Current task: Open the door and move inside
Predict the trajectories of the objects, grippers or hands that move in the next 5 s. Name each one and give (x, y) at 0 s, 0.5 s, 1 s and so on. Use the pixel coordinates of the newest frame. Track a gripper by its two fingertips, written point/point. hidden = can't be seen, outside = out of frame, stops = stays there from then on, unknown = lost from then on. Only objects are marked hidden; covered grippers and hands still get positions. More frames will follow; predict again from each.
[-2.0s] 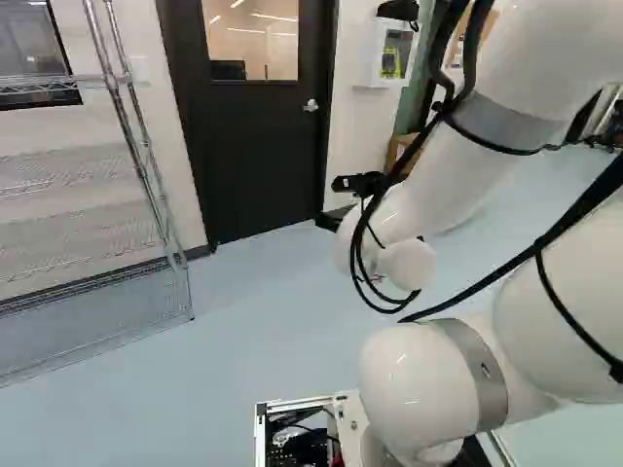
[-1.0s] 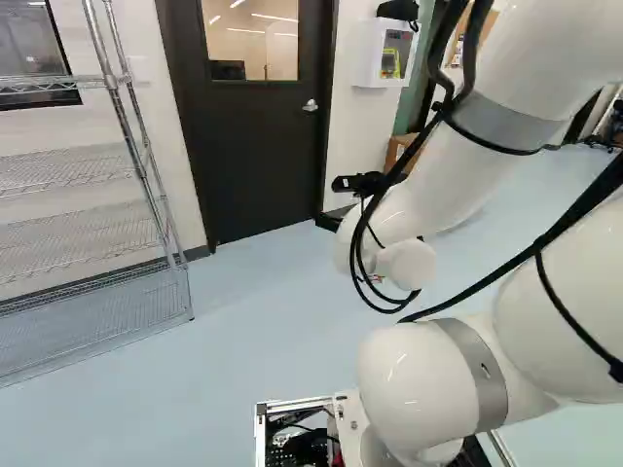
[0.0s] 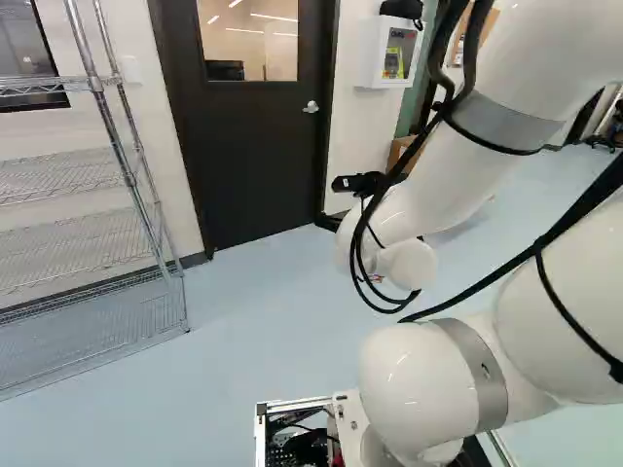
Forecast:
black door with window: (250, 115) (247, 118) (242, 122) (236, 126) (227, 132) (217, 138) (226, 141) (249, 142) (261, 144) (262, 148) (259, 152)

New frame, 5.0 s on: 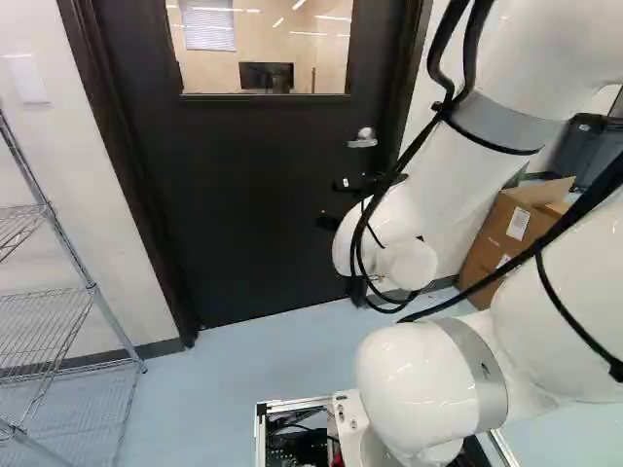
robot's right gripper: (322, 212)/(364, 210) (322, 211)/(364, 209) (322, 208)/(364, 206) (322, 196)/(364, 195) (321, 181)/(363, 180) (320, 166)/(361, 165) (319, 151)/(360, 151) (318, 137)/(359, 137) (316, 131)/(356, 131) (315, 131)/(354, 132) (314, 133)/(351, 133)

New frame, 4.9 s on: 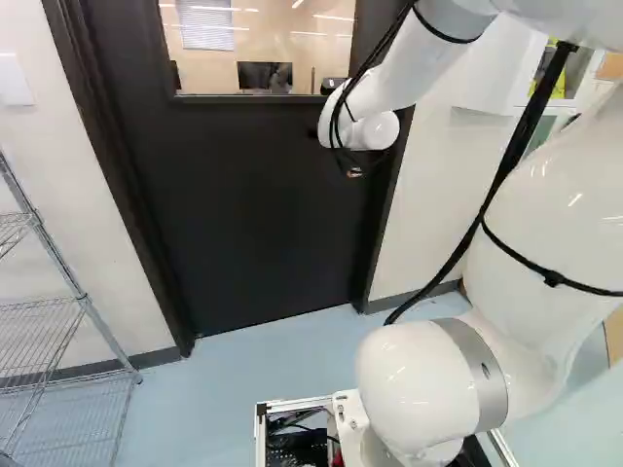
robot's right gripper: (314, 133)/(352, 133) (313, 140)/(350, 140) (313, 150)/(348, 150) (312, 160)/(347, 160) (312, 170)/(346, 169) (314, 170)/(350, 170) (321, 166)/(359, 166) (324, 156)/(363, 156) (324, 145)/(364, 145) (326, 131)/(366, 131) (328, 121)/(367, 122)

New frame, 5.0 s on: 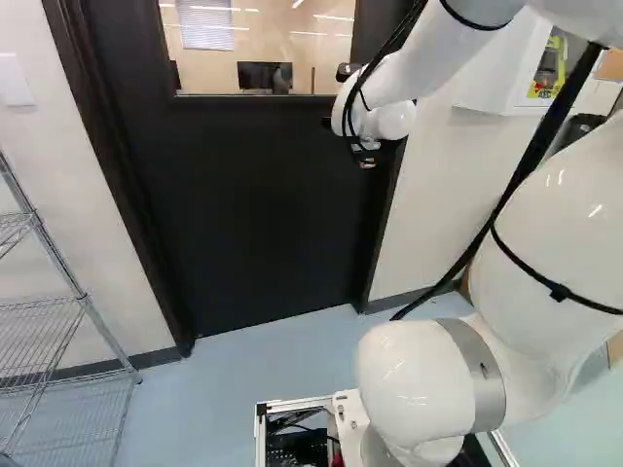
black door with window: (258, 156) (258, 156) (258, 156) (258, 156) (257, 155) (257, 154) (256, 154) (254, 153) (250, 152) (247, 150) (243, 149)
robot's right gripper: (328, 121)/(367, 122) (331, 129)/(368, 130) (329, 139)/(366, 140) (328, 149)/(364, 150) (328, 159)/(363, 160) (327, 165)/(362, 165) (327, 166)/(361, 171) (323, 165)/(355, 170) (319, 161)/(350, 169) (311, 158)/(341, 165) (301, 155)/(330, 161)

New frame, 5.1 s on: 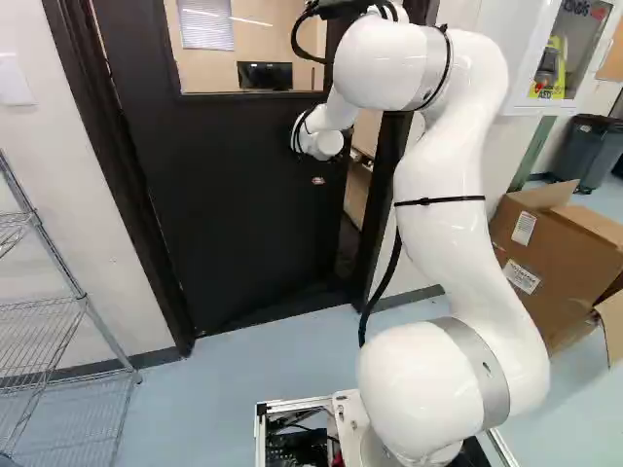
black door with window: (242, 149) (237, 148) (232, 146) (227, 144) stops
robot's right gripper: (298, 155)/(328, 161) (285, 155)/(314, 157) (271, 154)/(300, 154) (267, 152)/(296, 152) (268, 153)/(297, 153) (271, 157)/(301, 156) (276, 160)/(307, 159) (281, 160)/(312, 158) (284, 167)/(316, 160) (290, 175)/(322, 164) (300, 179)/(333, 169)

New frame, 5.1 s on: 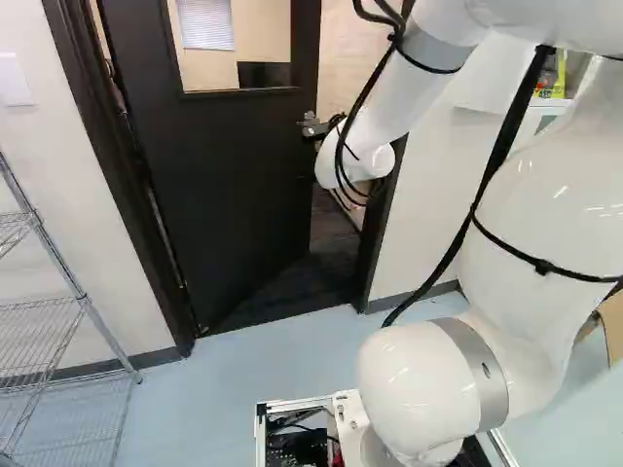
black door with window: (224, 143) (224, 143) (224, 143) (224, 144) (224, 148) (225, 152) (227, 156) (230, 160) (233, 164) (237, 169) (240, 174)

